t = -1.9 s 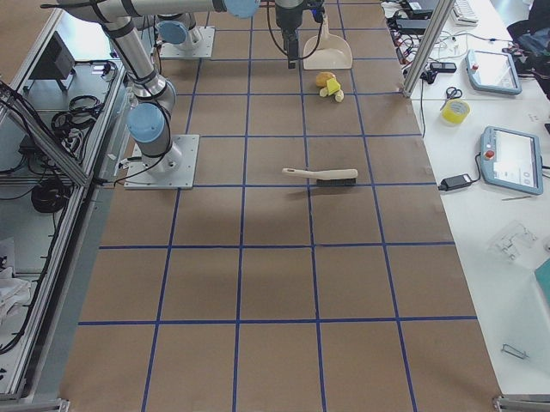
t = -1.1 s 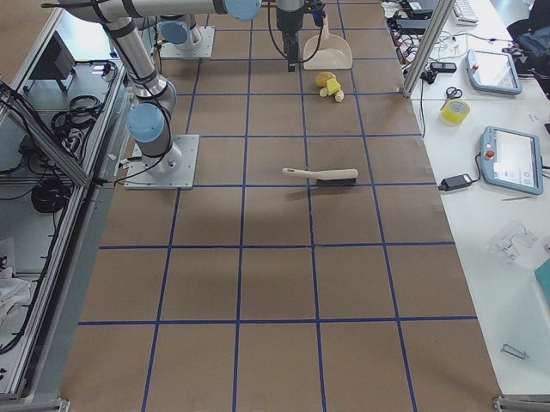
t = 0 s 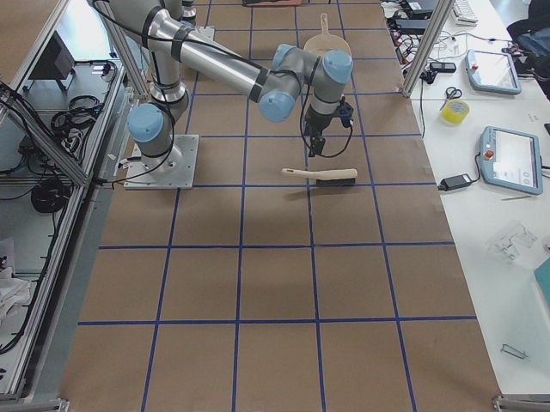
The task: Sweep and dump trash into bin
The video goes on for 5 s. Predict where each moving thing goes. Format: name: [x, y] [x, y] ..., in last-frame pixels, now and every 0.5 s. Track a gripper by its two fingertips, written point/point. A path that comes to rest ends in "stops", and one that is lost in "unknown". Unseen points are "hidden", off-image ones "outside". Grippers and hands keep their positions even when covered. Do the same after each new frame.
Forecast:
beige hand brush with black bristles: [325, 176] [325, 176] [325, 176] [325, 175] [326, 173] [330, 160] [331, 126] [330, 101] [326, 91] [325, 81] [324, 69]
orange bread roll: hidden [325, 79] [325, 79] [325, 79] [325, 79] [325, 79] [325, 79] [325, 79] [324, 78] [320, 72] [312, 67]
yellow sponge piece: hidden hidden [333, 86] [333, 86] [333, 86] [333, 86] [333, 86] [333, 86] [334, 83] [334, 74] [333, 63]
robot's left gripper: [329, 5]/[311, 4] [341, 9]/[323, 7] [340, 16]/[323, 15] [336, 23]/[319, 22] [331, 25]/[315, 24] [332, 26]/[318, 25] stops
robot's right gripper: [307, 140]/[311, 160] [297, 161]/[302, 181] [290, 166]/[294, 184] [292, 171]/[294, 181] [295, 171]/[296, 177] [300, 148]/[300, 154] [303, 113]/[302, 117] [302, 93]/[302, 97] [298, 82]/[297, 86] [298, 70]/[296, 74] [298, 57]/[296, 61]

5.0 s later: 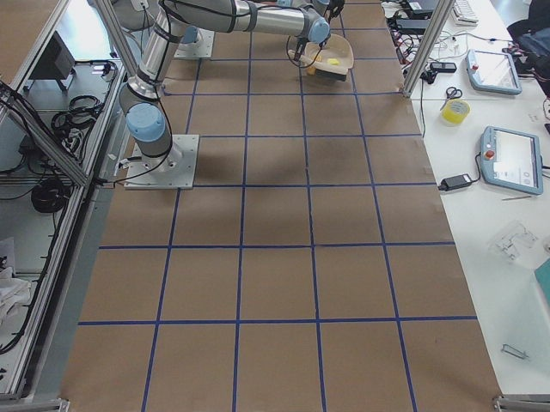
beige hand brush with black bristles: [324, 69] [324, 58] [325, 47] [330, 55] [337, 68] [345, 113] [344, 141] [338, 158] [333, 176] [330, 177] [327, 176]
beige dustpan: [329, 49] [329, 49] [328, 49] [329, 44] [331, 39] [320, 11] hidden hidden hidden hidden hidden
orange bread roll: [312, 67] [312, 63] [311, 58] [312, 51] [313, 43] [304, 14] hidden hidden hidden hidden hidden
yellow sponge piece: [333, 63] [329, 59] [326, 55] [326, 49] [328, 42] [319, 11] hidden hidden hidden hidden hidden
pale croissant: hidden hidden [329, 60] [331, 54] [332, 46] [322, 16] hidden hidden hidden hidden hidden
robot's left gripper: [328, 25]/[322, 25] [327, 26]/[321, 25] [327, 26]/[321, 26] [329, 26]/[323, 26] [329, 20]/[323, 20] outside outside outside outside stops
robot's right gripper: [298, 57]/[296, 61] [298, 44]/[296, 48] [297, 31]/[295, 35] [302, 34]/[300, 38] [308, 58]/[307, 63] [317, 106]/[317, 111] [314, 148]/[315, 153] [306, 169]/[306, 175] [300, 172]/[301, 178] [300, 172]/[301, 178] [300, 167]/[302, 182]

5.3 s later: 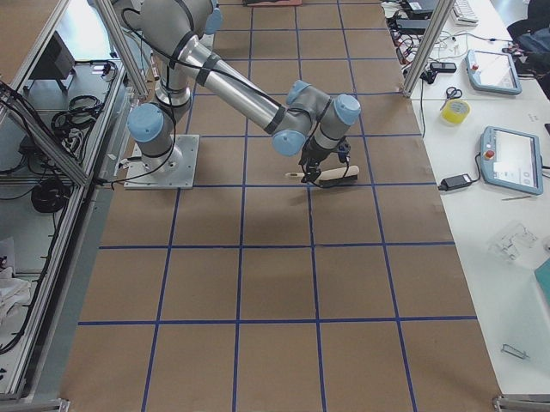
beige dustpan: hidden hidden hidden hidden hidden hidden hidden [320, 5] [324, 20] [330, 38] [331, 47]
robot's left gripper: outside outside outside outside outside outside outside outside [340, 9]/[333, 9] [337, 20]/[331, 20] [331, 24]/[325, 23]
robot's right gripper: [301, 165]/[303, 182] [307, 145]/[310, 164] [307, 96]/[308, 116] [310, 56]/[307, 71] [314, 46]/[308, 63] stops

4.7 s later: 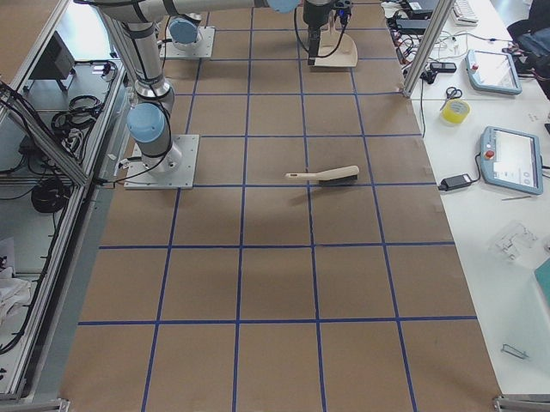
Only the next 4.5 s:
robot's left gripper: [334, 23]/[328, 22] [330, 25]/[324, 24] [335, 23]/[324, 22] [347, 19]/[329, 21] [330, 0]/[314, 3] outside outside outside stops

